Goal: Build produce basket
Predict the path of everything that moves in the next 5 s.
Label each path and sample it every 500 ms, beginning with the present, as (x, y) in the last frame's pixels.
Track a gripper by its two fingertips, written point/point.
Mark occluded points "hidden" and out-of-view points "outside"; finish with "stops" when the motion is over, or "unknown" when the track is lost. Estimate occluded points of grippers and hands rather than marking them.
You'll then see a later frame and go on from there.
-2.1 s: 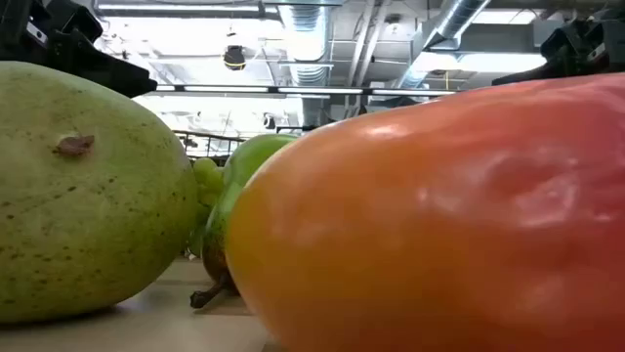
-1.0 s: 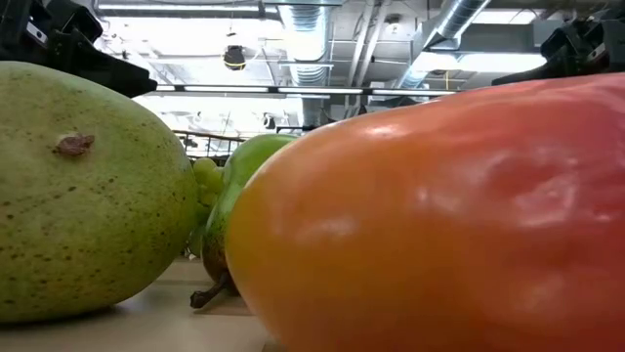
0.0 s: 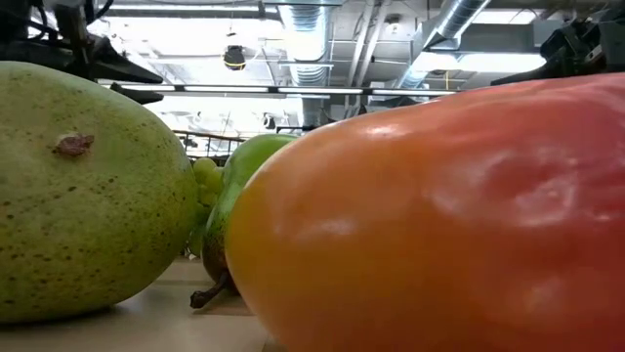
speckled yellow-green pear: (61, 193) (61, 193) (61, 193) (61, 193) (61, 193) (67, 193) (76, 192) (75, 192) (75, 192) (52, 190) (20, 189)
robot's left gripper: (164, 100)/(164, 87) (168, 79)/(168, 62) outside outside outside outside outside (198, 34)/outside (210, 72)/outside (183, 140)/outside (162, 243)/outside
robot's right gripper: (494, 85)/(484, 98) (494, 68)/(485, 90) (495, 58)/(485, 83) (497, 62)/(484, 97) (496, 77)/(485, 110) (496, 79)/(485, 111) stops

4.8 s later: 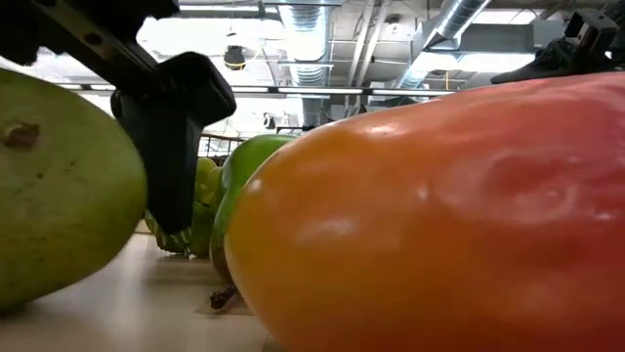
speckled yellow-green pear: (19, 188) (21, 192) (10, 192) (107, 58) (232, 42) (262, 99) (272, 147) hidden hidden hidden hidden
robot's left gripper: (178, 232)/outside (141, 247)/outside (106, 252)/outside (189, 99)/(135, 9) (265, 55)/(296, 32) (260, 110)/(291, 104) (261, 160)/(299, 152) (269, 183)/(305, 170) (272, 189)/(309, 176) (275, 192)/(316, 175) (273, 170)/(315, 152)

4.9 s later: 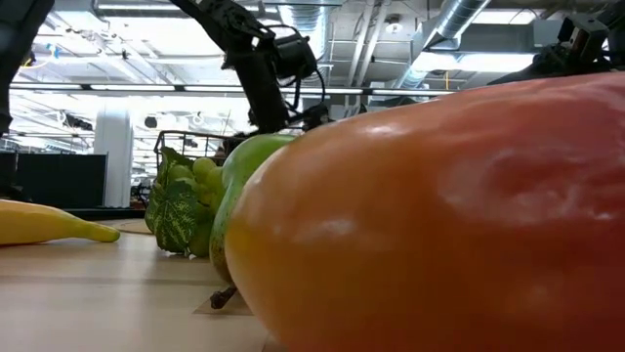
small red fruit: hidden hidden hidden hidden hidden hidden hidden hidden (408, 105) (312, 86) (266, 134)
robot's left gripper: (273, 179)/(315, 163) (289, 102)/(318, 65) (363, 70)/(390, 29) (405, 98)/(431, 75) (434, 136)/(459, 130) (454, 173)/(481, 175) (444, 205)/(471, 213) (441, 204)/(467, 205) (412, 130)/(437, 118) (291, 77)/(306, 73) (257, 138)/(273, 144)
robot's right gripper: (491, 87)/(483, 118) (491, 87)/(482, 118) (491, 86)/(483, 117) (497, 39)/(488, 72) (503, 33)/(496, 64) (503, 38)/(496, 70) (503, 40)/(496, 71) (503, 43)/(497, 74) (502, 53)/(498, 82) (501, 56)/(497, 84) (498, 60)/(496, 87)

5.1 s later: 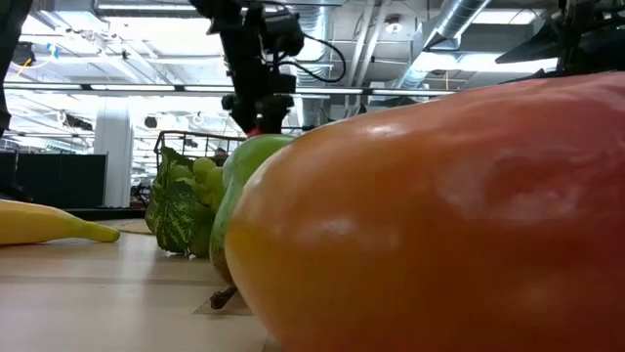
bright green pear: (272, 214) (272, 214) (272, 214) (272, 214) (272, 214) (272, 214) (272, 214) (272, 214) (272, 205) (268, 170) (265, 135)
robot's left gripper: (258, 145)/(275, 152) (260, 163)/(279, 169) (261, 163)/(281, 169) (282, 111)/(298, 86) (265, 48)/outside (317, 65)/outside (353, 78)/outside (338, 189)/(316, 182) (316, 207)/(298, 195) (286, 163)/(274, 145) (285, 85)/(301, 68)
robot's right gripper: (497, 61)/(496, 88) (496, 64)/(496, 90) (496, 64)/(496, 90) (496, 64)/(496, 90) (497, 74)/(498, 99) (498, 77)/(499, 102) (498, 79)/(500, 104) (499, 85)/(501, 109) stops

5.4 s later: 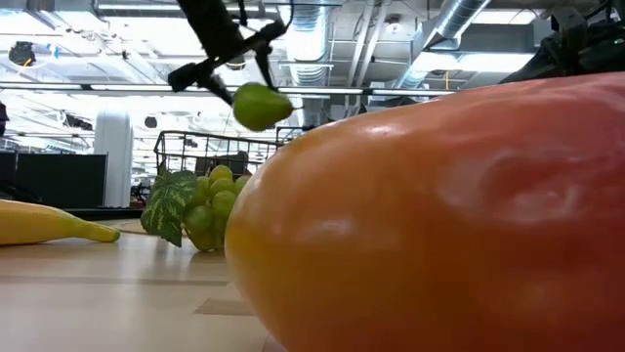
bright green pear: (262, 107) (232, 144) hidden hidden hidden hidden hidden hidden hidden hidden hidden
orange-red mango: (469, 225) (469, 225) (469, 225) (469, 225) (469, 225) (469, 225) (469, 225) (469, 225) (469, 225) (469, 225) (417, 219)
wire basket: (249, 178) (249, 178) (255, 179) (262, 179) (267, 180) (267, 180) (267, 180) (267, 180) (267, 180) (267, 180) hidden
robot's left gripper: (243, 115)/(271, 101) (210, 149)/(237, 140) (203, 168)/(229, 158) (205, 170)/(237, 158) (250, 141)/(282, 123) (287, 80)/(315, 50) (344, 43)/outside (441, 38)/outside outside outside (567, 160)/outside

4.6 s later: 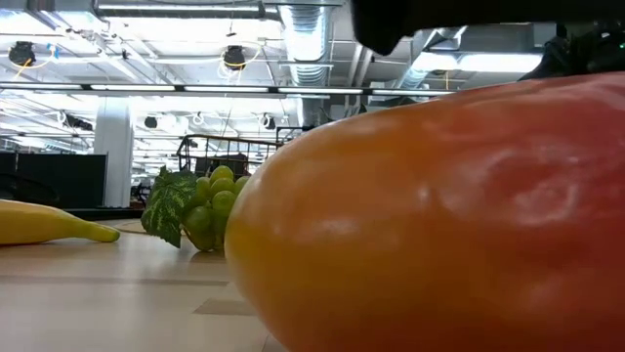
orange-red mango: (469, 225) (405, 218) (358, 159) (339, 2) (277, 43) (265, 58) (254, 100) (252, 146) (253, 166) (257, 196) (257, 196)
robot's left gripper: outside (543, 187)/outside (535, 290)/outside (366, 47)/outside (287, 62)/(311, 64) (281, 84)/(295, 88) (268, 102)/(281, 99) (266, 163)/(275, 166) (266, 170)/(277, 172) (285, 134)/(300, 131) (334, 85)/(350, 64)

